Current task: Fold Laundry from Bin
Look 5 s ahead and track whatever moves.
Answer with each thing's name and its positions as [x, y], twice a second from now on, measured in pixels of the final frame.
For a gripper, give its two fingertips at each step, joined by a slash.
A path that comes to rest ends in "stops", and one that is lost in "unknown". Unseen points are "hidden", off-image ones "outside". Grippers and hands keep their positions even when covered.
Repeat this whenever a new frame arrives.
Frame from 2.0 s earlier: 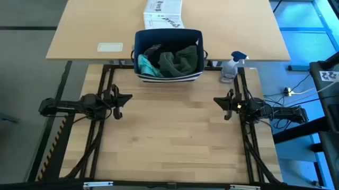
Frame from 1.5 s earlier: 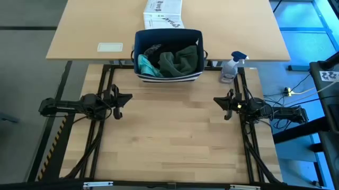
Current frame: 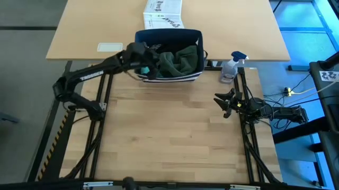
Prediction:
dark green button-up shirt: [178, 63] [178, 63] [167, 64] [156, 65] [151, 74] [155, 96] [159, 117] [161, 126] stops
robot's left gripper: [160, 56]/[163, 63] [165, 63]/[166, 67] [174, 60]/[174, 61] [161, 38]/[162, 38] [139, 43]/[139, 44] [158, 99]/[158, 99] [155, 122]/[155, 122] [145, 123]/[145, 125] [148, 117]/[148, 122] [157, 122]/[157, 127] [161, 126]/[161, 131]
robot's right gripper: [214, 99]/[215, 95] [214, 99]/[215, 95] [214, 99]/[215, 95] [217, 96]/[218, 92] [218, 95]/[219, 91] [217, 96]/[218, 92] [213, 104]/[213, 100] [207, 109]/[207, 104] [194, 123]/[194, 117] [183, 127]/[183, 122] [181, 121]/[181, 120]

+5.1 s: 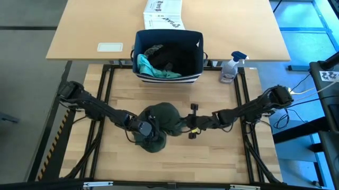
dark green button-up shirt: [158, 126] [157, 127] [158, 128] [165, 126] [159, 117] [159, 119] [159, 119] [159, 119] [159, 119] [164, 114] [176, 106]
robot's left gripper: [162, 126]/[162, 131] [168, 121]/[169, 126] [169, 123]/[169, 124] [171, 110]/[171, 111] [166, 93]/[166, 93] [163, 93]/[163, 93] [163, 92]/[163, 92] [163, 92]/[163, 92] [153, 92]/[154, 92] [139, 93]/[139, 94] [134, 85]/[134, 86]
robot's right gripper: [179, 120]/[179, 119] [176, 121]/[176, 121] [179, 120]/[179, 119] [197, 99]/[197, 98] [211, 88]/[211, 87] [195, 113]/[196, 109] [179, 129]/[179, 123] [176, 126]/[176, 125] [184, 121]/[184, 120] [202, 106]/[202, 105] [217, 88]/[218, 87]

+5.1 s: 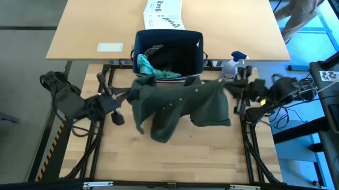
dark green button-up shirt: [179, 104] [175, 86] [173, 93] [174, 113] [175, 134] [169, 139] [164, 140] stops
robot's left gripper: [134, 88]/[135, 88] [123, 57]/[123, 57] [130, 73]/[131, 73] [131, 121]/[131, 121] [136, 102]/[136, 103] [136, 101]/[137, 102] [135, 114]/[135, 115] [133, 114]/[134, 117] [150, 115]/[151, 119] [148, 115]/[149, 119] [141, 103]/[141, 103]
robot's right gripper: [222, 81]/[222, 80] [233, 59]/[233, 58] [215, 75]/[215, 75] [216, 115]/[216, 115] [222, 98]/[221, 98] [204, 105]/[204, 105] [199, 115]/[199, 115] [196, 118]/[197, 113] [193, 121]/[195, 115] stops

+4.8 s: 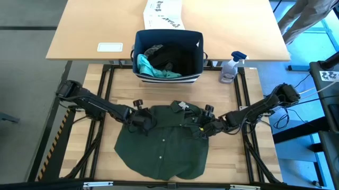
dark green button-up shirt: [164, 140] [161, 137] [161, 137] [161, 137] [161, 137] [161, 137] [161, 136] [162, 135] stops
robot's left gripper: [150, 114]/[150, 114] [130, 90]/[130, 90] [128, 89]/[128, 89] [128, 90]/[128, 90] [128, 90]/[128, 90] [128, 90]/[128, 90] [125, 91]/[125, 91] [124, 83]/[124, 83] [123, 83]/[125, 85] [133, 102]/[135, 105] [137, 137]/[137, 141]
robot's right gripper: [194, 122]/[195, 116] [197, 112]/[200, 106] [195, 115]/[198, 110] [195, 131]/[195, 126] [201, 133]/[201, 127] [201, 126]/[201, 121] [209, 119]/[209, 119] [221, 97]/[222, 97] [217, 98]/[220, 95] [194, 135]/[196, 129] [187, 165]/[188, 159]

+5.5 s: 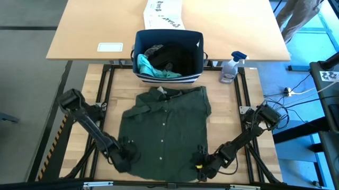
robot's left gripper: [132, 156]/[132, 160] [134, 158]/[134, 163] [137, 114]/[139, 118] [136, 118]/[137, 122] [133, 103]/[135, 106] [142, 103]/[144, 105] [131, 91]/[134, 93] [145, 99]/[146, 102] [132, 90]/[134, 93] [141, 96]/[142, 99] [149, 116]/[149, 121]
robot's right gripper: [192, 170]/[192, 164] [194, 168]/[194, 161] [187, 117]/[190, 112] [191, 115]/[194, 110] [191, 115]/[193, 110] [191, 100]/[194, 96] [200, 95]/[204, 92] [192, 98]/[196, 95] [196, 93]/[200, 90] [192, 104]/[195, 99] [185, 135]/[185, 128]

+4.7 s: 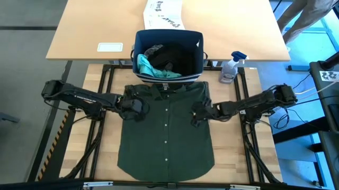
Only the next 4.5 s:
robot's left gripper: [145, 101]/[146, 105] [150, 129]/[150, 134] [151, 159]/[149, 165] [139, 171]/[137, 177] [135, 165]/[134, 170] [136, 166]/[136, 166] [137, 164]/[137, 164] [138, 164]/[138, 164] [136, 164]/[136, 164] [133, 179]/[133, 179]
robot's right gripper: [190, 113]/[192, 108] [185, 149]/[183, 142] [185, 170]/[183, 162] [188, 183]/[186, 174] [189, 177]/[187, 170] [193, 174]/[191, 167] [196, 171]/[194, 166] [194, 164]/[194, 164] [195, 161]/[195, 160] [198, 175]/[198, 175]

